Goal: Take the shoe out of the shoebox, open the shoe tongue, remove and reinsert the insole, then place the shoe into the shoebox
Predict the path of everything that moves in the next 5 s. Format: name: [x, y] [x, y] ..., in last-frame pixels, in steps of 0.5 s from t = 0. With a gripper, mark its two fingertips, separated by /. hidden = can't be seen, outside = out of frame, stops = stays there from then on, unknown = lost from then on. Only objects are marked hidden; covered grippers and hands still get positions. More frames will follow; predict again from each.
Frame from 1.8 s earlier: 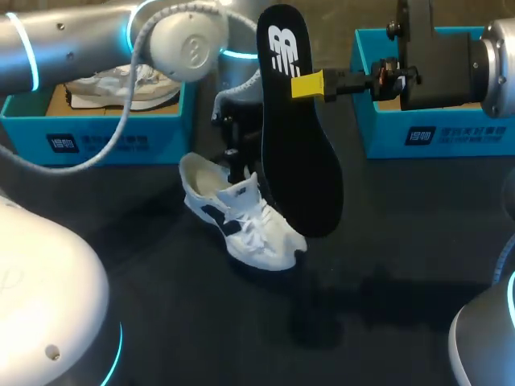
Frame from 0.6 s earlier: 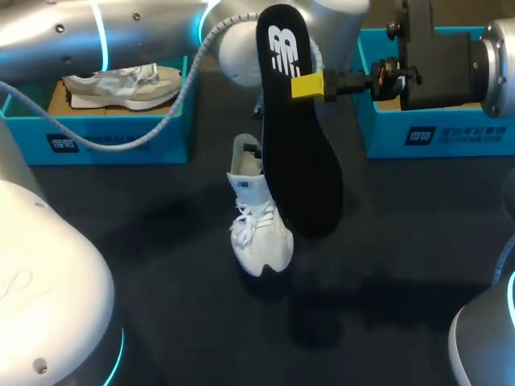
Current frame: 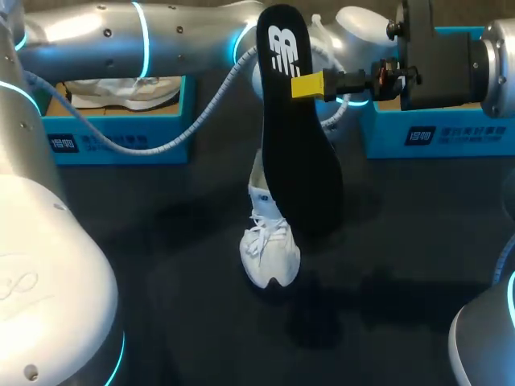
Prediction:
black and blue insole: [297, 127] [297, 127] [297, 127] [297, 127] [299, 120] [301, 110] [305, 99] [312, 80] [313, 70] [316, 72] [306, 71]
robot's left gripper: [282, 209]/[280, 209] [281, 215]/[279, 215] [273, 216]/[271, 216] [277, 211]/[275, 211] [289, 211]/[275, 208] [302, 173]/[261, 171] [283, 142]/[239, 146] [256, 116]/[210, 123] [233, 84]/[185, 98] [219, 87]/[174, 106] [200, 58]/[167, 91]
robot's right gripper: [292, 89]/[292, 89] [292, 89]/[292, 89] [292, 89]/[292, 89] [292, 89]/[292, 89] [292, 89]/[292, 89] [292, 89]/[292, 89] [307, 60]/[307, 60] [321, 36]/[321, 37] [316, 26]/[316, 27] [324, 32]/[324, 33] [309, 31]/[310, 31]

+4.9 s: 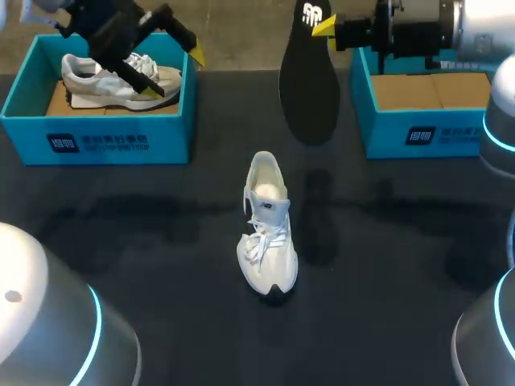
black and blue insole: [310, 72] [290, 68] [259, 75] [231, 84] [228, 79] [220, 80] [207, 73] [209, 71] [209, 66] [205, 66] [201, 56]
robot's left gripper: [201, 65]/[165, 95] [196, 40]/[177, 80] [203, 40]/[199, 82] [217, 55]/[217, 75] [226, 64]/[226, 67] [219, 64]/[219, 67] [207, 58]/[207, 61] [209, 55]/[209, 59] [209, 55]/[209, 58] [206, 59]/[207, 63] [203, 60]/[202, 64]
robot's right gripper: [313, 34]/[313, 35] [292, 27]/[292, 28] [261, 38]/[261, 39] [234, 47]/[235, 48] [231, 46]/[231, 47] [237, 30]/[243, 55] [272, 39]/[280, 77] [302, 39]/[308, 76] stops

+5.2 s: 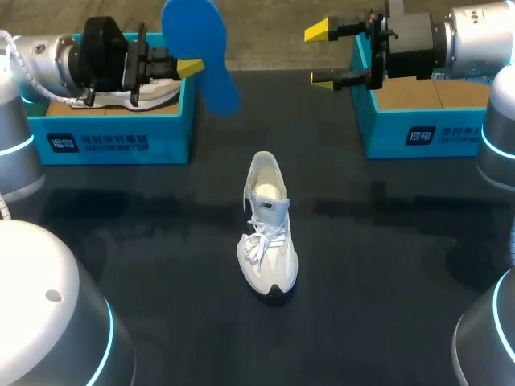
black and blue insole: [200, 51] [204, 55] [212, 65] [219, 75] [229, 87] [238, 95] [244, 94] stops
robot's left gripper: [202, 59]/[202, 62] [203, 58]/[202, 59] [209, 62]/[208, 62] [217, 70]/[216, 69] [230, 85]/[229, 82] [236, 84]/[236, 82] [241, 81]/[241, 79] stops
robot's right gripper: [305, 39]/[311, 76] [305, 39]/[311, 76] [305, 39]/[311, 76] [297, 33]/[312, 70] [288, 24]/[316, 61] [276, 17]/[314, 51] [255, 14]/[300, 41] [246, 16]/[296, 36] [233, 18]/[286, 32] [228, 27]/[282, 34] [219, 33]/[271, 36]

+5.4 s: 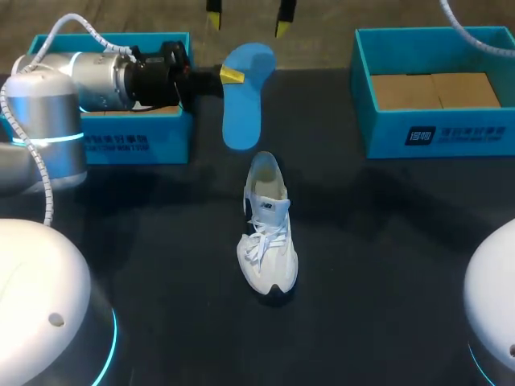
black and blue insole: [245, 94] [245, 94] [245, 94] [245, 94] [245, 95] [245, 95] [245, 95] [245, 91] [245, 85] [248, 71] [246, 71]
robot's right gripper: [220, 29]/[272, 36] [244, 32]/[294, 44] [263, 34]/[311, 51] [280, 39]/[323, 63] [302, 58]/[336, 90] [306, 64]/[328, 99] [308, 61]/[319, 96] [307, 62]/[311, 96] stops

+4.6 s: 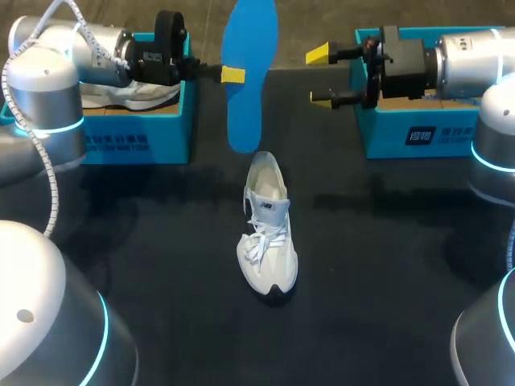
black and blue insole: [249, 68] [245, 72] [241, 75] [237, 79] [245, 87] [246, 88] [250, 89] [261, 87] [266, 87] stops
robot's left gripper: [244, 75]/[244, 76] [243, 74]/[243, 75] [244, 75]/[243, 78] [243, 79]/[242, 82] [244, 80]/[244, 83] [244, 77]/[244, 80] [247, 79]/[247, 81] [257, 75]/[257, 78] [265, 74]/[265, 77] [265, 75]/[266, 77] [263, 72]/[264, 89]
robot's right gripper: [306, 62]/[310, 95] [306, 62]/[311, 95] [306, 62]/[311, 95] [306, 62]/[310, 95] [306, 61]/[310, 95] [304, 62]/[308, 95] [287, 67]/[292, 100] [271, 67]/[277, 101] [263, 78]/[266, 96] [261, 87]/[261, 89] [261, 89]/[261, 90]

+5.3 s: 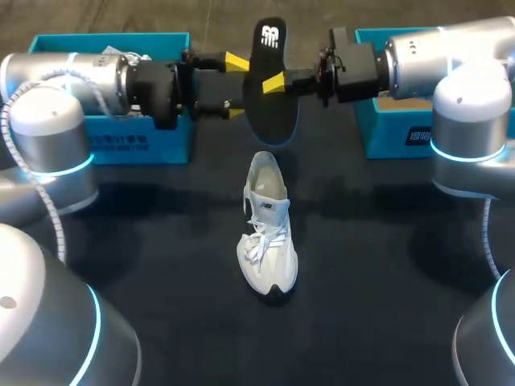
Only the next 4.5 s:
black and blue insole: [270, 86] [268, 66] [260, 58] [261, 62] [263, 77] [262, 88] [262, 89] [262, 97] [261, 106] [260, 113]
robot's left gripper: [248, 69]/[249, 103] [223, 91]/[216, 125] [197, 108]/[180, 136] [202, 102]/[179, 136] [218, 108]/[198, 146] [228, 117]/[208, 155] [227, 120]/[208, 159] [219, 123]/[204, 162] [223, 135]/[208, 173] [236, 134]/[221, 171]
robot's right gripper: [263, 90]/[264, 91] [261, 79]/[261, 80] [254, 73]/[254, 73] [254, 74]/[254, 74] [259, 96]/[259, 96] [256, 109]/[256, 109] [257, 110]/[257, 110] [259, 118]/[259, 117] [257, 127]/[257, 126] [254, 136]/[254, 135]

